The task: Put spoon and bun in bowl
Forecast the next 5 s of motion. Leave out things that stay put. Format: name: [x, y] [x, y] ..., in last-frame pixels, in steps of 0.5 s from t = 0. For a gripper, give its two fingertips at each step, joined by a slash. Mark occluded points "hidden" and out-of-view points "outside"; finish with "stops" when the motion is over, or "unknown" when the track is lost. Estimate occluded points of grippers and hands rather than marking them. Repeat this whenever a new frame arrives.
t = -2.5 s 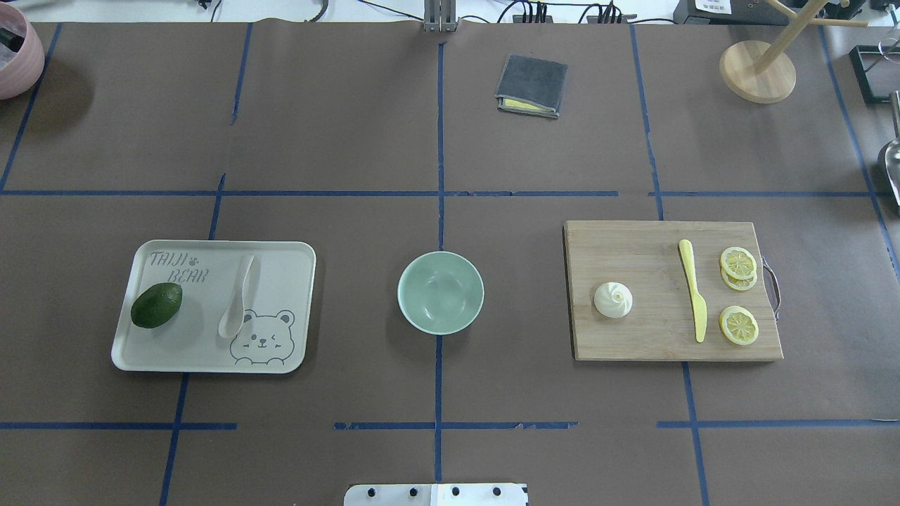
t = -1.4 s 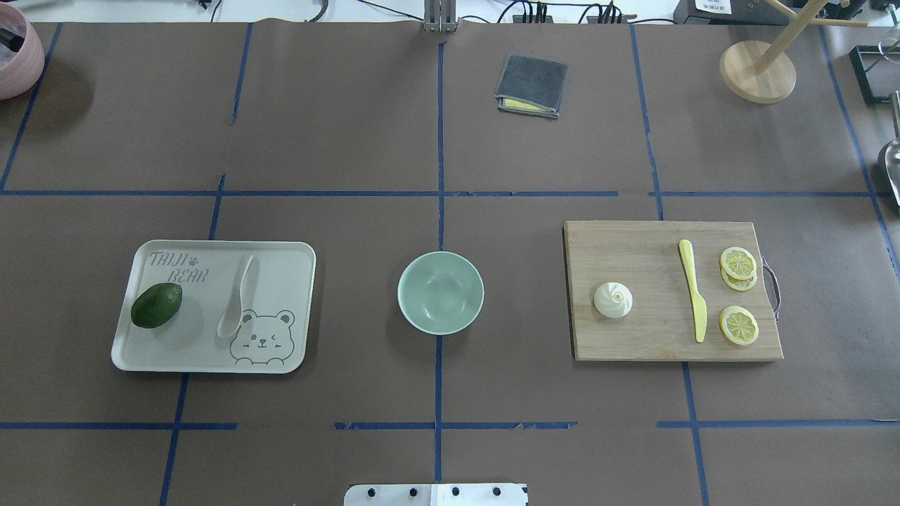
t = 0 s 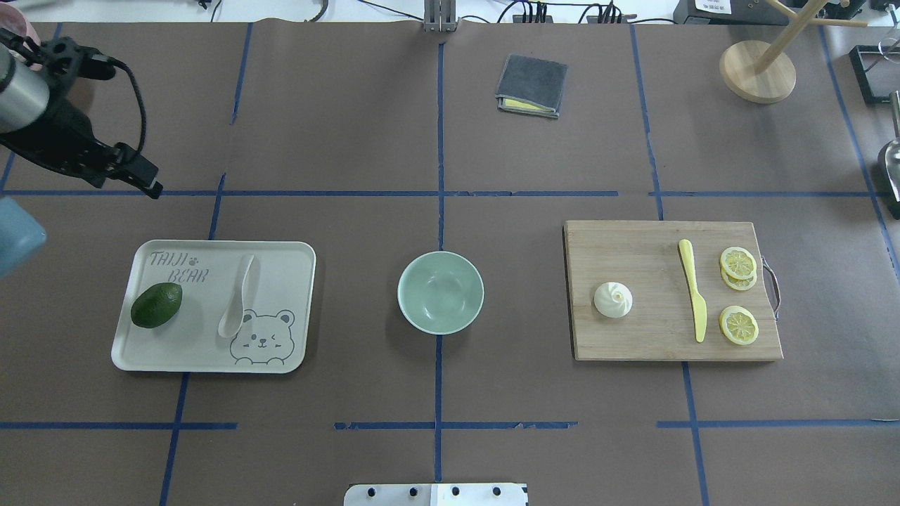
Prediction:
white soup spoon: [238, 299] [238, 299] [238, 299] [238, 299] [238, 299] [237, 300] [262, 298] [311, 294] [361, 290] [415, 290] [430, 280]
robot's left gripper: [153, 207]/[206, 217] [221, 219]/[272, 226] [215, 225]/[265, 233] [216, 245]/[265, 252] [222, 262]/[267, 269] [232, 273]/[265, 278] [249, 273]/[257, 275] [294, 256]/[302, 257] [370, 255]/[378, 256] [427, 254]/[436, 255] [437, 250]/[446, 251]
robot's right gripper: [895, 213]/outside [893, 211]/outside [888, 211]/outside [884, 210]/outside [883, 210]/outside [882, 209]/outside stops

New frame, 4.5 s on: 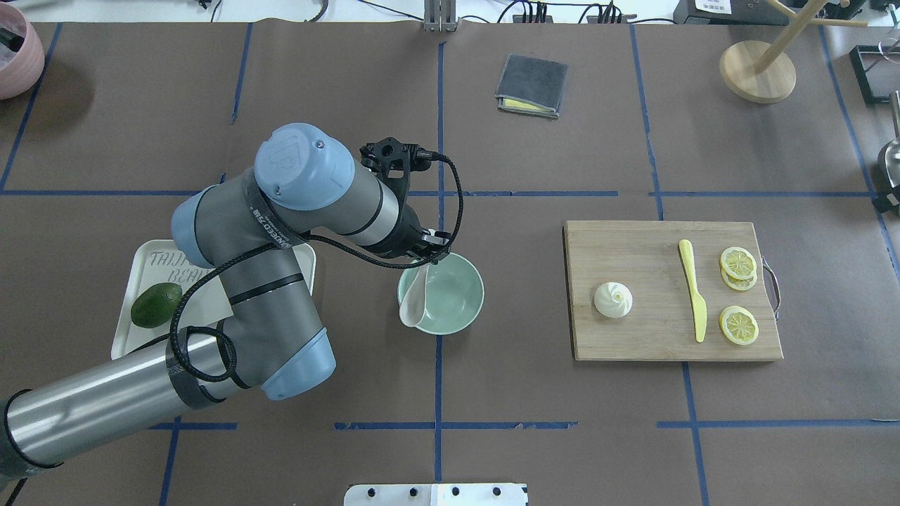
white soup spoon: [418, 290] [430, 279] [436, 280] [440, 282] stops
white steamed bun: [613, 299] [613, 299] [613, 299] [613, 299] [613, 299] [613, 299] [613, 299] [613, 299] [612, 299] [578, 290] [513, 286]
robot's left gripper: [428, 253]/[437, 254] [438, 249]/[446, 251] [441, 243]/[451, 244] [409, 233]/[445, 237] [331, 201]/[368, 207] [271, 178]/[308, 188] [266, 175]/[305, 185] [264, 173]/[304, 183] [262, 171]/[302, 181] [257, 163]/[297, 173] [228, 150]/[269, 160]
robot's right gripper: [879, 207]/outside [875, 208]/outside [870, 211]/outside [836, 214]/[873, 196] [682, 231]/[731, 224] [588, 291]/[637, 288] [586, 302]/[633, 300] [592, 301]/[633, 299] [596, 300]/[625, 299] [589, 293]/[594, 292] [497, 275]/[507, 276]

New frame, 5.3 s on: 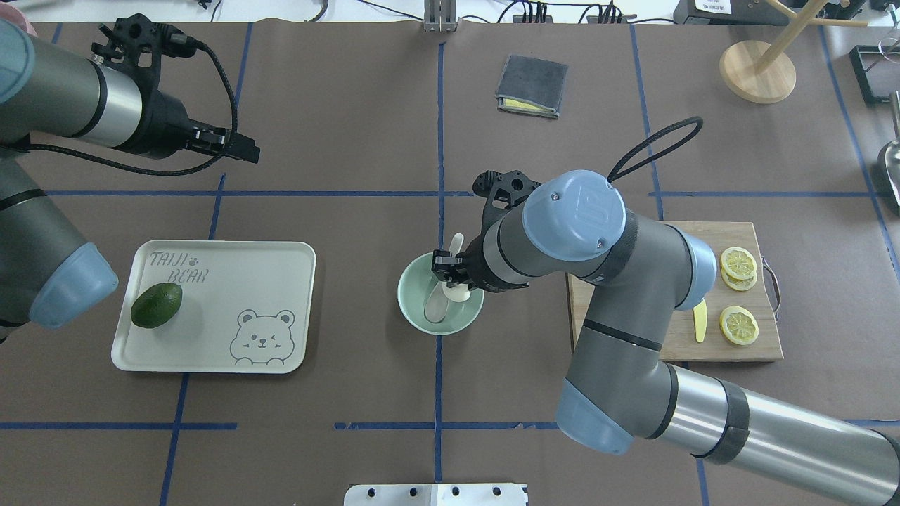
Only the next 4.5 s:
white steamed bun: [457, 285] [442, 312] [436, 314] stops
robot's left gripper: [214, 146]/[255, 155] [212, 144]/[254, 153] [199, 152]/[242, 162] [128, 142]/[173, 162] outside outside outside outside outside outside
robot's right gripper: [453, 280]/[468, 282] [435, 282]/[463, 287] [449, 266]/[498, 276] [579, 233]/[632, 238] [760, 210]/[812, 203] outside outside outside outside outside

